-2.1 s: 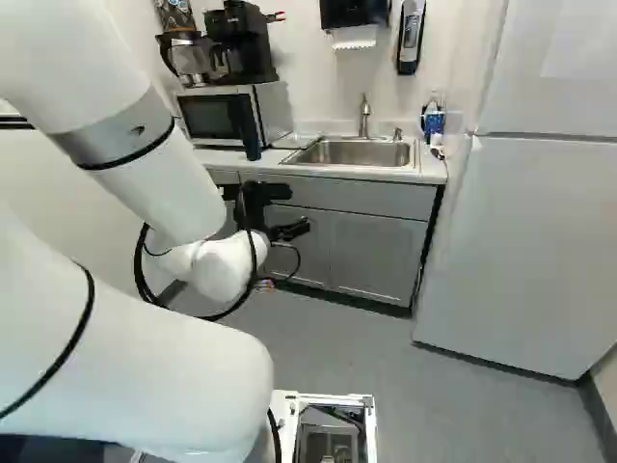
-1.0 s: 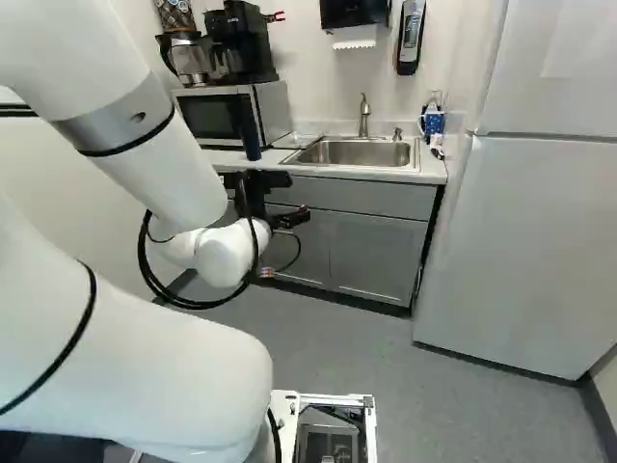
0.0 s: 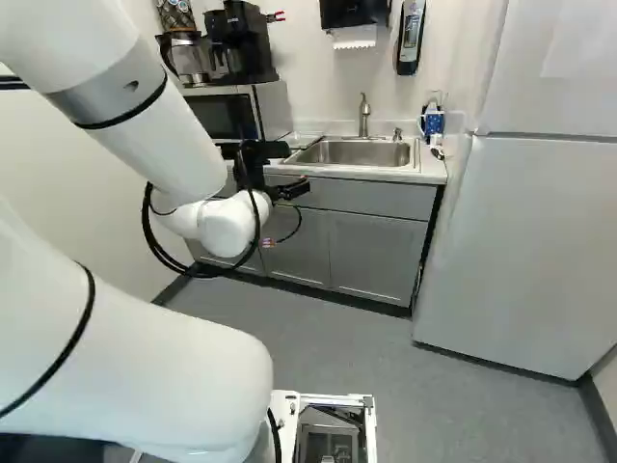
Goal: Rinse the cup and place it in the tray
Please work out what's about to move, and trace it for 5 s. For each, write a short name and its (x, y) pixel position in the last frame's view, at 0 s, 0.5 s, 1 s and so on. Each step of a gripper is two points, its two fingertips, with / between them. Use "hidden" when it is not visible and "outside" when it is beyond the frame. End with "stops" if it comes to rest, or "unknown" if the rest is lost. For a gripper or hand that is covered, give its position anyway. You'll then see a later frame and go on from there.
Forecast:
black two-finger gripper: (255, 176)/(307, 178) (255, 162)/(307, 165) (254, 152)/(306, 154) (253, 141)/(306, 144) (253, 131)/(306, 133) (253, 123)/(306, 125) (251, 114)/(306, 116) (251, 106)/(306, 108) (250, 98)/(305, 100) (250, 90)/(305, 91) (250, 81)/(305, 83)

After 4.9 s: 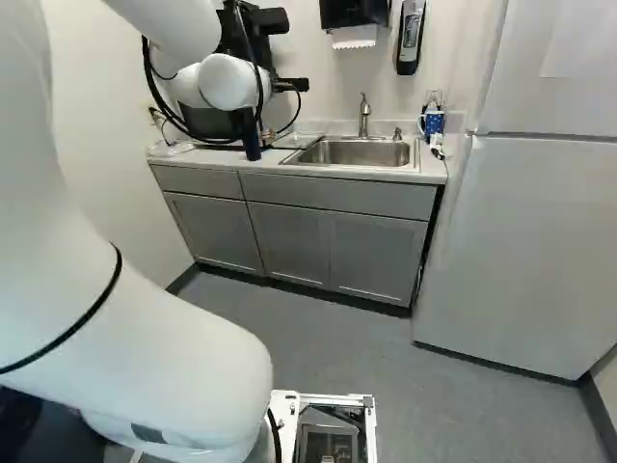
dark blue cup: (252, 148) (252, 148) (252, 148) (247, 148) (244, 148) (234, 151) (221, 154) (205, 158) (187, 161) (174, 163) (170, 165)
metal faucet lever: (364, 99) (364, 99) (364, 99) (359, 99) (359, 99) (353, 100) (346, 102) (338, 103) (329, 104) stops

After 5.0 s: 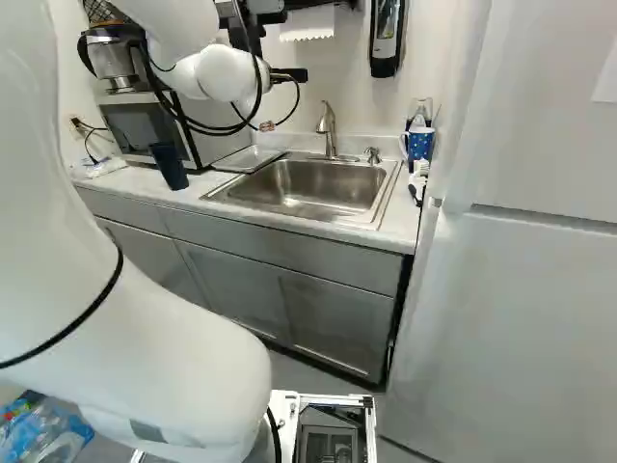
black two-finger gripper: (249, 74)/(305, 76) (249, 74)/(305, 76) (252, 75)/(306, 77) (262, 82)/(311, 85) (274, 90)/(319, 95) (282, 98)/(323, 104) (286, 100)/(325, 107) (291, 98)/(328, 104) (293, 95)/(329, 100) stops

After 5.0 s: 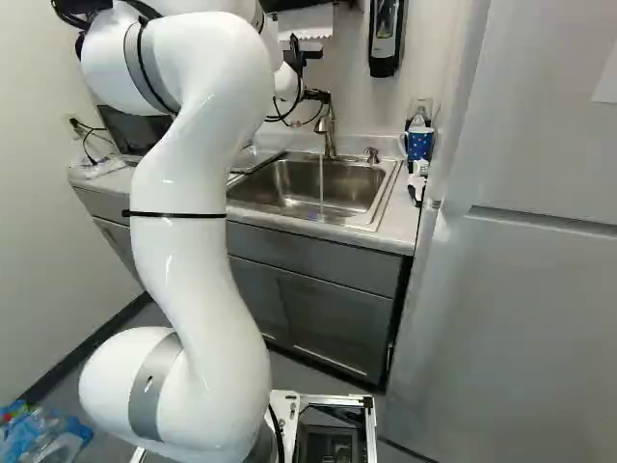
black two-finger gripper: (294, 94)/(329, 98) (291, 93)/(328, 97) (288, 90)/(327, 95) (290, 83)/(331, 88) (295, 83)/(339, 87) (300, 96)/(345, 97) (301, 110)/(349, 110) (300, 126)/(348, 125) (298, 142)/(345, 142) (295, 150)/(342, 150) (292, 151)/(339, 152)

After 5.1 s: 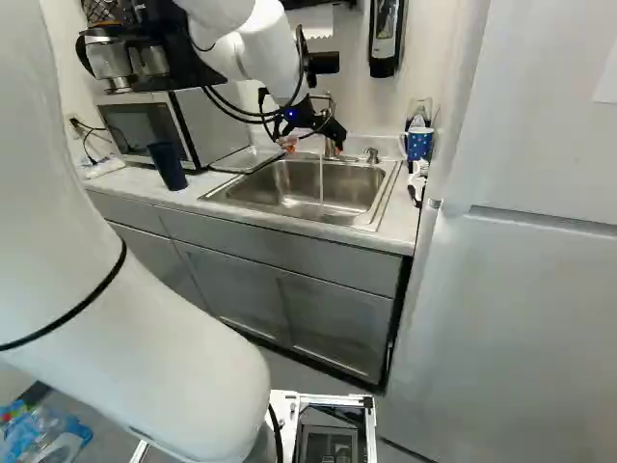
black two-finger gripper: (291, 151)/(338, 152) (276, 152)/(323, 154) (259, 152)/(306, 151) (242, 153)/(290, 151) (226, 154)/(274, 151) (210, 156)/(258, 151) (193, 158)/(243, 151) (176, 160)/(226, 151) (162, 162)/(213, 152) (150, 163)/(201, 153) (144, 165)/(194, 155)

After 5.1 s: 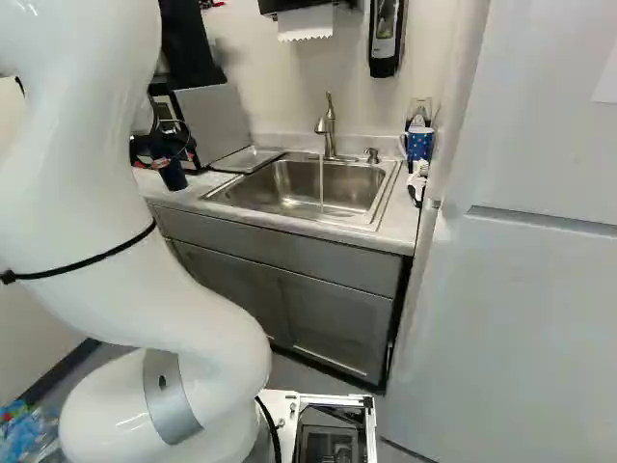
black two-finger gripper: (143, 165)/(193, 155) (141, 166)/(190, 157) (140, 168)/(189, 159) (139, 168)/(188, 160) (138, 168)/(187, 161) (138, 168)/(187, 163) (138, 169)/(186, 164) (139, 170)/(187, 167) (144, 172)/(188, 169) (155, 170)/(184, 168) (156, 164)/(184, 162)

